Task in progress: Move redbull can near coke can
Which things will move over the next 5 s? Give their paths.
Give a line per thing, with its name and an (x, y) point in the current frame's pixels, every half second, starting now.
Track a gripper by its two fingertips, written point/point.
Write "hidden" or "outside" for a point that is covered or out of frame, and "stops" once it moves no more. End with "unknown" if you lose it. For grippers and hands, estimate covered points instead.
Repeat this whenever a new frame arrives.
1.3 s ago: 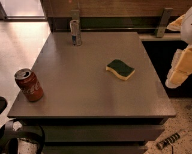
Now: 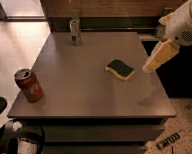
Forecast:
robot gripper: (145, 70)/(160, 21) (123, 59)/(143, 18) (104, 47)/(129, 11) (97, 31)/(128, 0) (97, 29)/(129, 0) (90, 30)/(118, 10) (82, 32)/(108, 17) (76, 33)/(101, 20) (73, 33)/(94, 22) (71, 32)/(88, 23) (70, 31)/(82, 24)

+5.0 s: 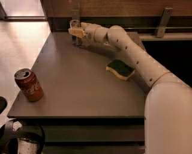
silver and blue Red Bull can: (76, 33) (76, 33) (76, 32) (76, 31) (78, 26) (78, 28) (74, 39) (65, 55) (56, 69) (54, 71) (53, 72)
robot gripper: (70, 31)/(82, 24) (70, 30)/(79, 24) (71, 30)/(76, 25) (71, 28)/(77, 23) (73, 24)/(80, 18) (71, 27)/(78, 19) (66, 38)/(75, 29) (58, 54)/(67, 45) (47, 68)/(58, 57) (45, 71)/(56, 61) (44, 72)/(55, 62)

